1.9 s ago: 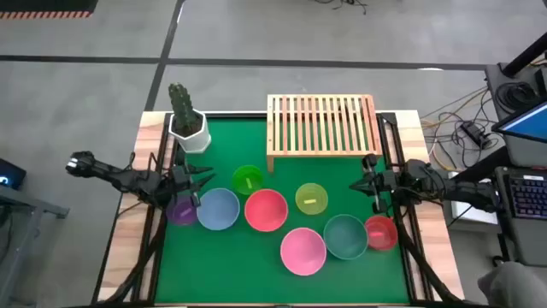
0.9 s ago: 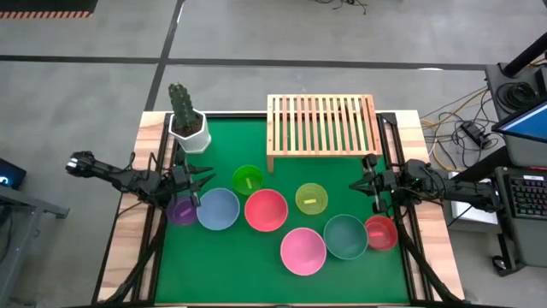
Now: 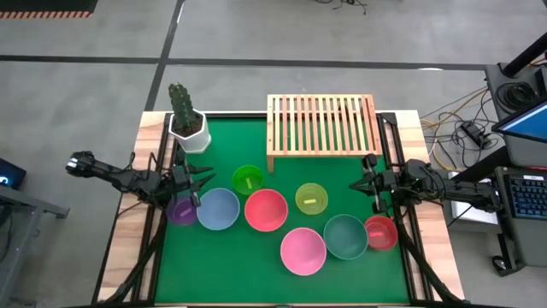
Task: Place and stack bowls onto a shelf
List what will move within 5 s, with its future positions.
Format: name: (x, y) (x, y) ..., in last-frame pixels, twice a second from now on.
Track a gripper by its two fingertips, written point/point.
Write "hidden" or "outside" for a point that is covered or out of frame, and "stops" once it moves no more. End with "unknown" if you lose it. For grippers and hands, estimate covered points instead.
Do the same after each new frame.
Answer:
robot's left gripper: (214, 169)/(215, 173) (214, 169)/(215, 173) (213, 169)/(215, 173) (209, 163)/(209, 167) (215, 170)/(215, 173) (204, 159)/(205, 163) (205, 159)/(206, 164) stops
robot's right gripper: (345, 188)/(345, 188) (345, 188)/(345, 188) (347, 184)/(347, 184) (344, 173)/(344, 173) (317, 166)/(317, 166) (302, 175)/(302, 175) (282, 190)/(282, 190) (271, 206)/(271, 206) (267, 218)/(267, 218) (263, 227)/(262, 223) (267, 237)/(265, 226)

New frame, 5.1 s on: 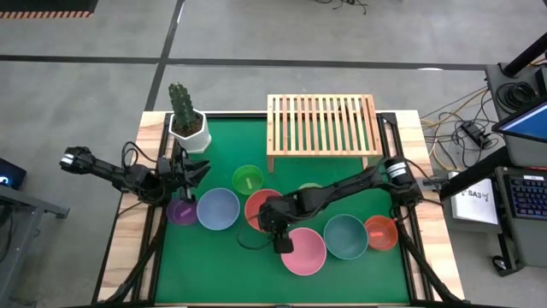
red bowl: (266, 210) (265, 210) (262, 192) (270, 148) (295, 110) stops
robot's right gripper: (268, 238)/(266, 228) (266, 232)/(266, 230) (262, 227)/(262, 226) (277, 149)/(277, 149) (286, 127)/(286, 127) (285, 124)/(285, 124) (286, 123)/(286, 123) (283, 126)/(286, 122) (277, 126)/(281, 120) (259, 166)/(260, 160) (254, 199)/(252, 190)

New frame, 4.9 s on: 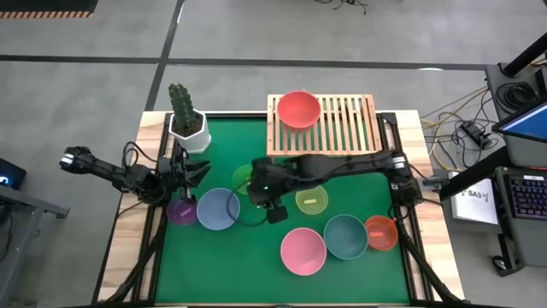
translucent green cup: (248, 180) (248, 180) hidden hidden hidden (317, 144) hidden hidden hidden hidden hidden
robot's right gripper: (255, 197)/(253, 189) (254, 194)/(252, 186) (254, 194)/(253, 190) (257, 194)/(257, 193) (271, 213)/(271, 213) (309, 168)/(309, 168) (342, 134)/(342, 134) (340, 121)/(340, 121) (337, 122)/(337, 122) (336, 122)/(340, 117) (318, 136)/(323, 131)

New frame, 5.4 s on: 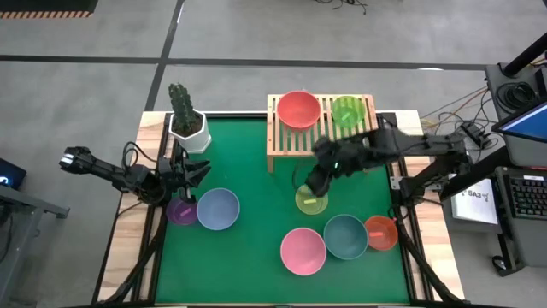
translucent yellow cup: (311, 198) (311, 198) (311, 198) (311, 198) (293, 202) (275, 205) (304, 157) hidden (351, 108) stops
robot's right gripper: (308, 178)/(312, 172) (292, 213)/(297, 208) (296, 212)/(301, 207) (295, 207)/(299, 202) (294, 206)/(294, 206) (272, 217)/(272, 217) (301, 175)/(301, 175) (335, 125)/(335, 125) (347, 117)/(347, 117) (340, 117)/(340, 117) (338, 118)/(341, 113)

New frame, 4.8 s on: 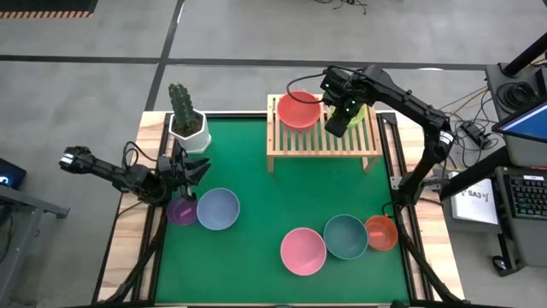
blue bowl: (218, 209) (218, 209) (218, 209) (218, 209) (218, 209) (218, 209) (218, 209) (218, 209) (218, 209) (220, 206) (233, 188)
robot's left gripper: (209, 160)/(209, 164) (209, 160)/(209, 164) (209, 160)/(209, 164) (210, 164)/(210, 168) (217, 168)/(216, 172) (242, 182)/(243, 186) (232, 206)/(235, 210) (229, 218)/(232, 229) (228, 223)/(231, 232) (231, 228)/(231, 229) (235, 217)/(235, 217)
robot's right gripper: (338, 119)/(340, 115) (340, 115)/(344, 109) (338, 118)/(338, 118) (324, 167)/(324, 167) (322, 201)/(322, 201) (323, 209)/(323, 209) stops

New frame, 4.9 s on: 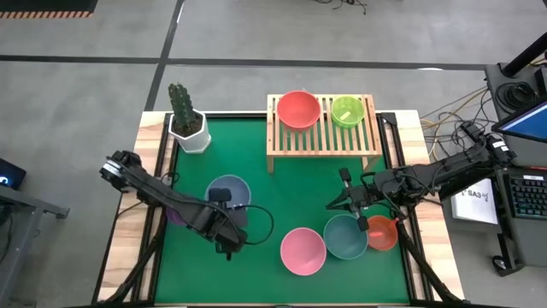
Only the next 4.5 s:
blue bowl: (227, 196) (254, 154) (281, 112) (290, 94) (293, 98) (297, 108) stops
robot's left gripper: (232, 220)/(232, 220) (251, 192)/(251, 192) (281, 137)/(281, 137) (293, 117)/(293, 117) (296, 119)/(296, 120) (296, 117)/(297, 121) (298, 113)/(299, 123) (299, 115)/(299, 116) (298, 117)/(298, 117) (310, 112)/(310, 112)

